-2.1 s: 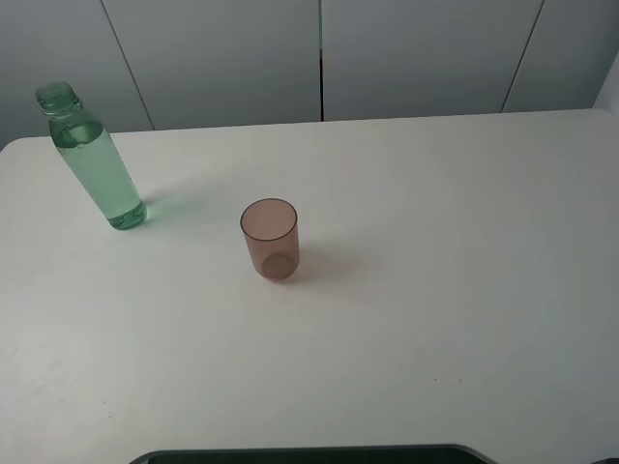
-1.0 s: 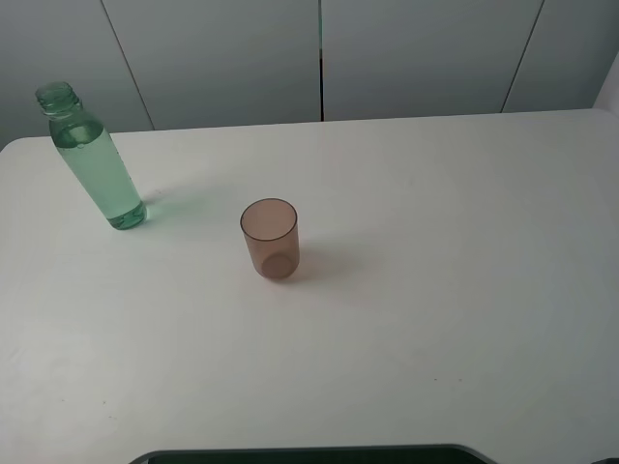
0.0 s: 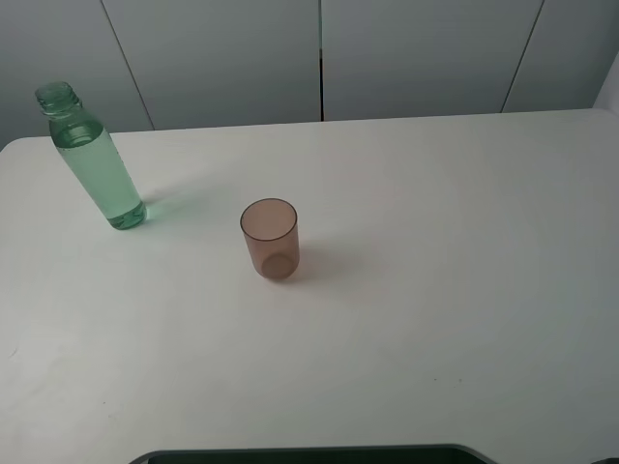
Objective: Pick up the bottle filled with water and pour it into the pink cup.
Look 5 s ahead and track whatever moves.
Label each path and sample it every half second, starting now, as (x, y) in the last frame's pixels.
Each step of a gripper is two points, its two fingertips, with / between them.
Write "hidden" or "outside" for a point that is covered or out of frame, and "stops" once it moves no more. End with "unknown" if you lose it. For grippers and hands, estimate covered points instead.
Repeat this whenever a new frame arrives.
black robot gripper: outside outside outside outside outside (104, 144)/(42, 140) (116, 138)/(54, 133) (128, 139)/(65, 135) (134, 157)/(74, 155) (133, 157)/(80, 156) (139, 158)/(87, 156)

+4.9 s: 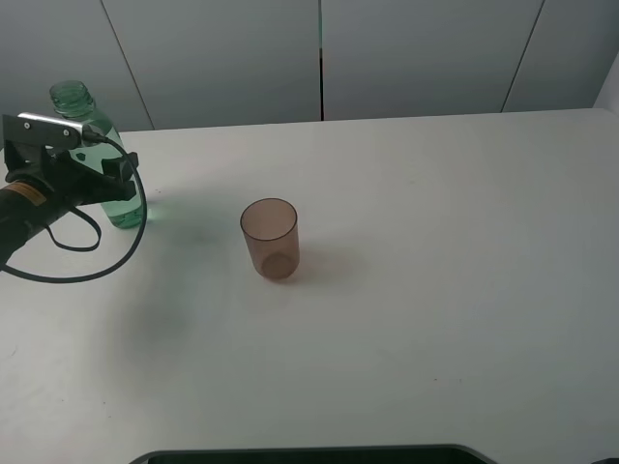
green transparent water bottle: (100, 157) (114, 159) (118, 100) (149, 76) (205, 101) (231, 111) (241, 121) (243, 130) (243, 130) (243, 132) (248, 135)
black robot gripper: (135, 158)/(82, 156) (149, 160)/(104, 158) (156, 96)/(108, 91) (183, 79)/(136, 65) (238, 117)/(194, 91) (258, 138)/(221, 96) (260, 158)/(238, 102) (253, 163)/(244, 106) (252, 162)/(245, 106) (252, 163)/(250, 107) (254, 164)/(261, 109)

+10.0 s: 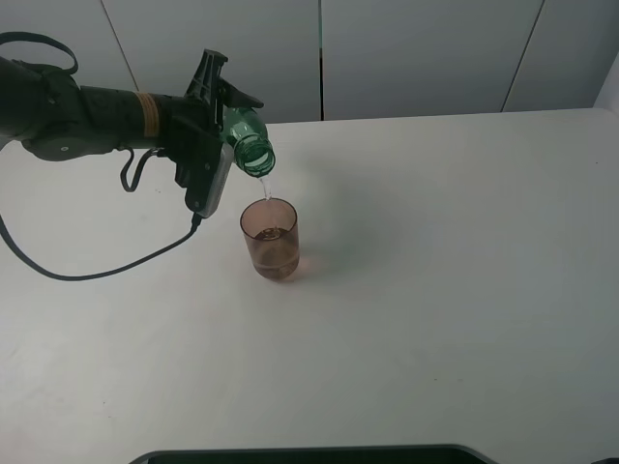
green transparent water bottle: (246, 139) (246, 138) (246, 138) (246, 138) (251, 127) (248, 80) (197, 51) (140, 55) (108, 76) (132, 84) (161, 104)
black robot gripper: (243, 161)/(264, 105) (243, 160)/(264, 104) (243, 160)/(264, 104) (243, 160)/(263, 104) (253, 151)/(266, 93) (267, 110)/(254, 52) (225, 58)/(186, 25) (172, 44)/(118, 34) (143, 70)/(88, 69) (164, 78)/(114, 79) (190, 98)/(145, 96)

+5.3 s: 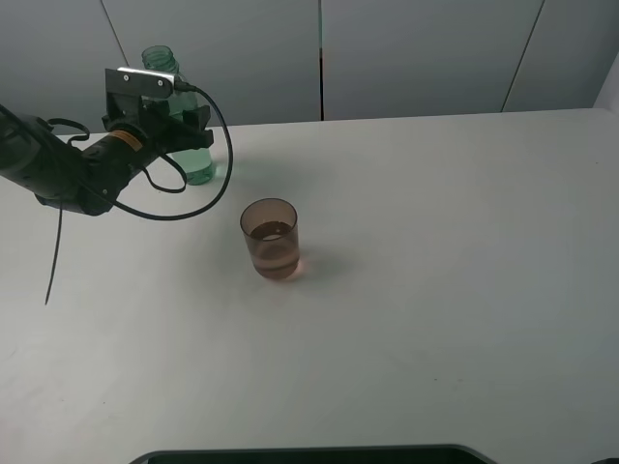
black robot gripper: (207, 111)/(164, 107) (210, 107)/(155, 105) (194, 57)/(136, 53) (163, 19)/(102, 16) (75, 43)/(22, 55) (3, 97)/(0, 110) outside outside outside outside outside

